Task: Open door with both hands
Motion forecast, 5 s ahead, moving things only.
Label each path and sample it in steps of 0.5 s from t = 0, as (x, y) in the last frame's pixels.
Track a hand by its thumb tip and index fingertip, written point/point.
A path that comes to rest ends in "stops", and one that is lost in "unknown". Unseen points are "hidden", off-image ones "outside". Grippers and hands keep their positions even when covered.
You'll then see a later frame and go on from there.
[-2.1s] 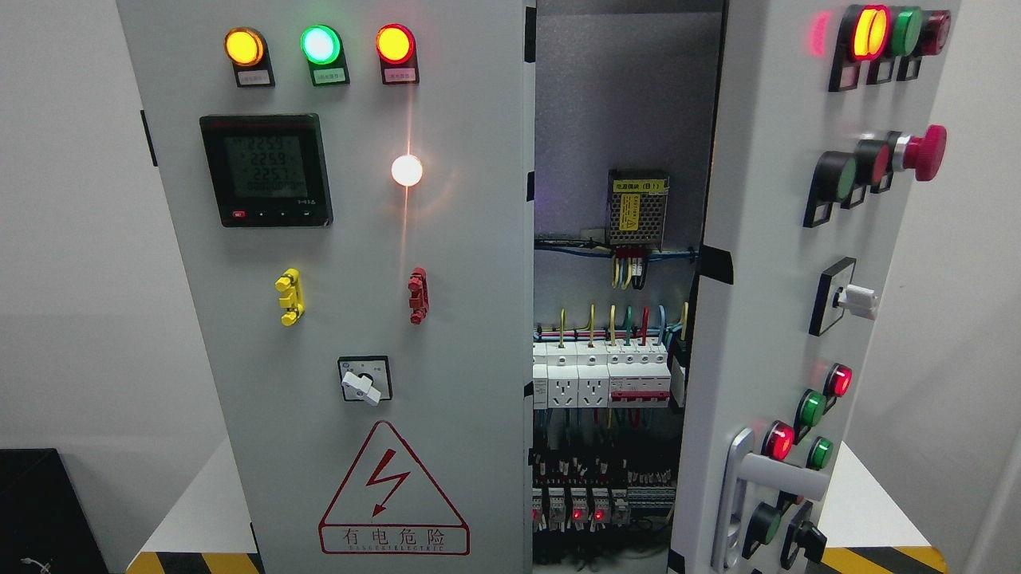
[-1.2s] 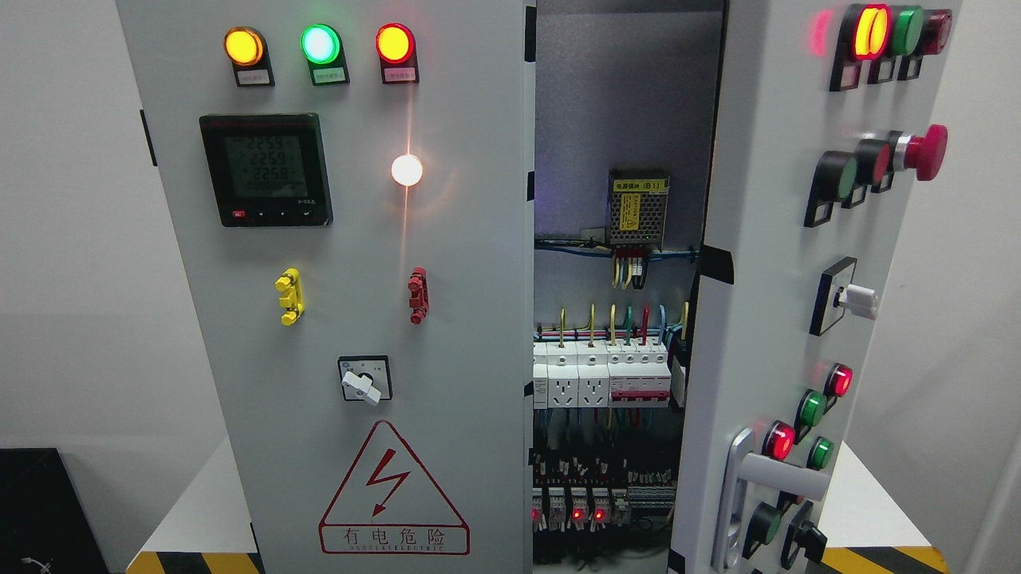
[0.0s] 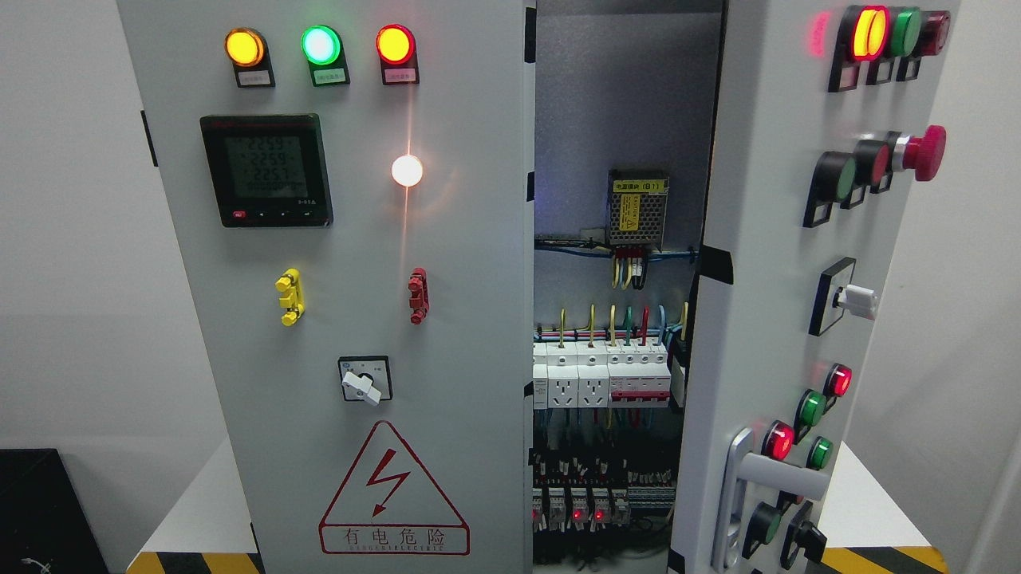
left robot hand: outside outside outside outside (364, 466)/(466, 427) (380, 360)/(501, 345) (431, 276)/(571, 280) (514, 262)/(655, 282) (564, 259)/(700, 282) (597, 256)/(726, 282) (622, 252)/(746, 282)

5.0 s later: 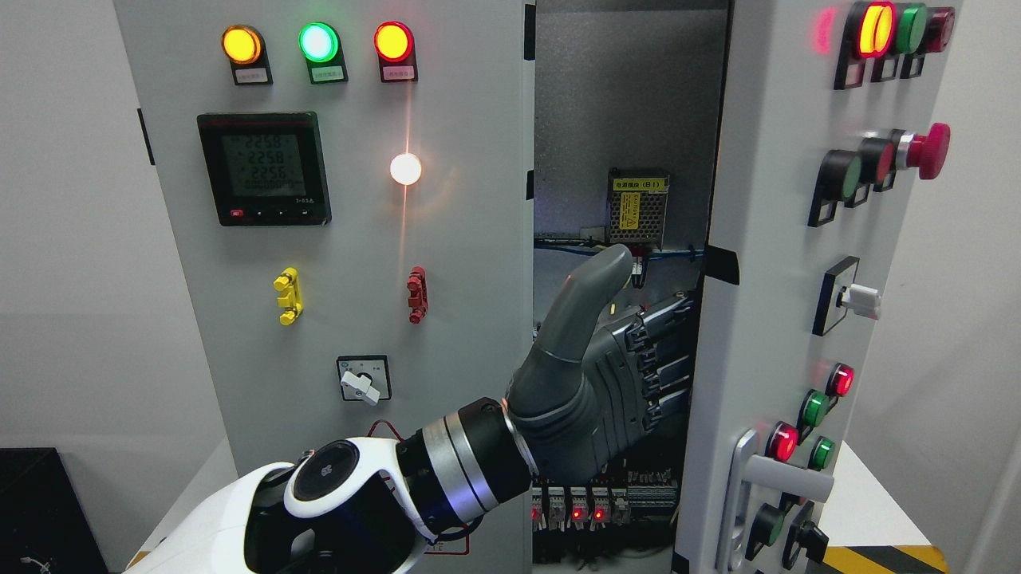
grey cabinet door with handle and push buttons: (810, 284) (831, 284) (866, 284) (912, 288) (940, 293) (950, 293) stops
left robot hand: (622, 252)/(747, 282) (652, 260)/(782, 295) (702, 280)/(839, 318) (774, 299)/(910, 343) (847, 303)/(988, 353) (919, 306)/(1019, 360) (966, 325)/(1019, 384) (1004, 355)/(1019, 419) (1019, 375)/(1019, 441) (1019, 390)/(1019, 453) (1019, 402)/(1019, 463)

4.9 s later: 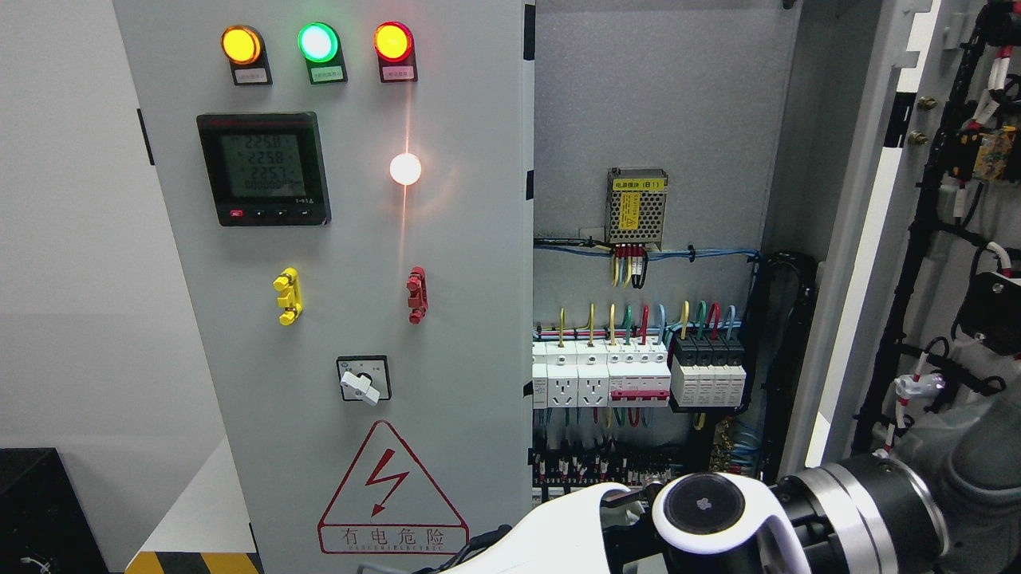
left robot hand: (1019, 402)/(1019, 462) (1019, 405)/(1019, 466) (1019, 330)/(1019, 407) (919, 301)/(994, 348) (731, 298)/(867, 335) (579, 409)/(693, 434) (524, 538)/(615, 557) outside outside outside outside

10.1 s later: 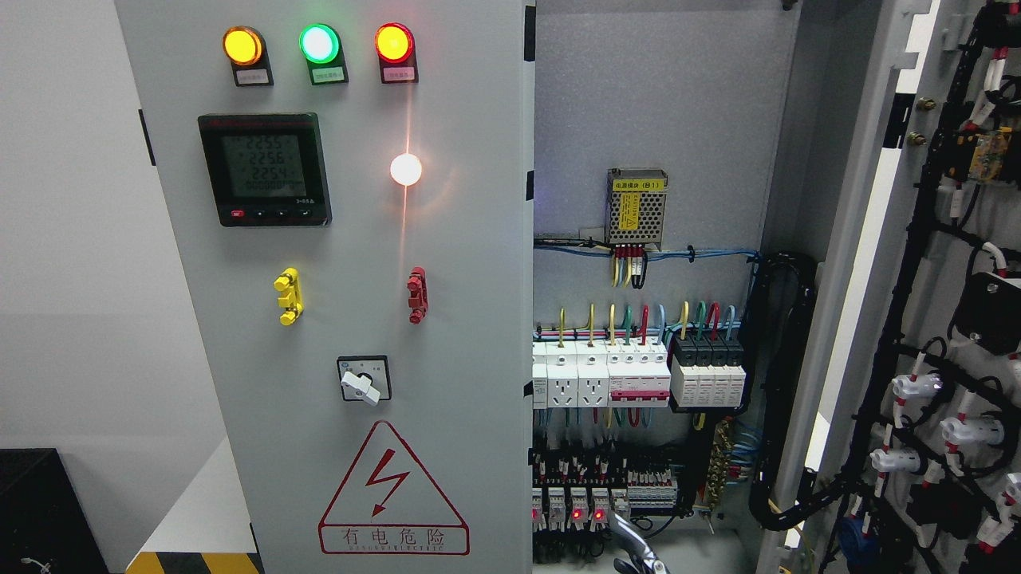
right robot hand: (651, 569)/(613, 517) (642, 508)/(603, 460) (633, 447)/(594, 403) (624, 386)/(584, 346) (629, 353)/(590, 323) (624, 332)/(586, 309) (619, 311)/(582, 295) (616, 303)/(576, 290) (613, 296)/(569, 286) (605, 294)/(557, 286) (602, 289)/(552, 283)

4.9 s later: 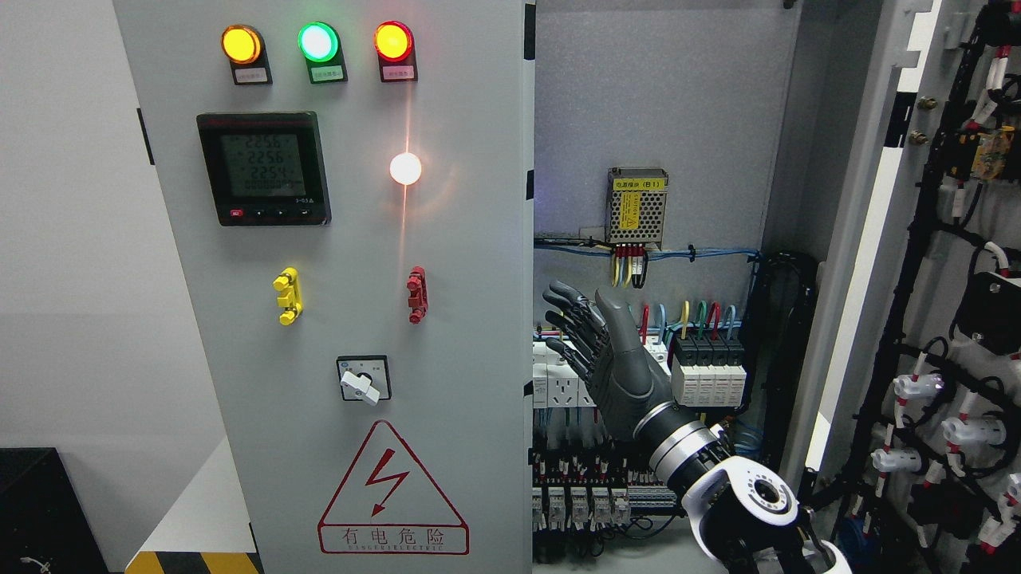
right robot hand: (601, 290)/(552, 284) (604, 284)/(553, 279) (607, 277)/(555, 275) (604, 275)/(549, 273) (599, 277)/(538, 274) (593, 279)/(527, 276) (589, 279)/(521, 276) (585, 278)/(516, 277) (581, 278)/(512, 277) (579, 277)/(506, 278) (576, 277)/(501, 279)

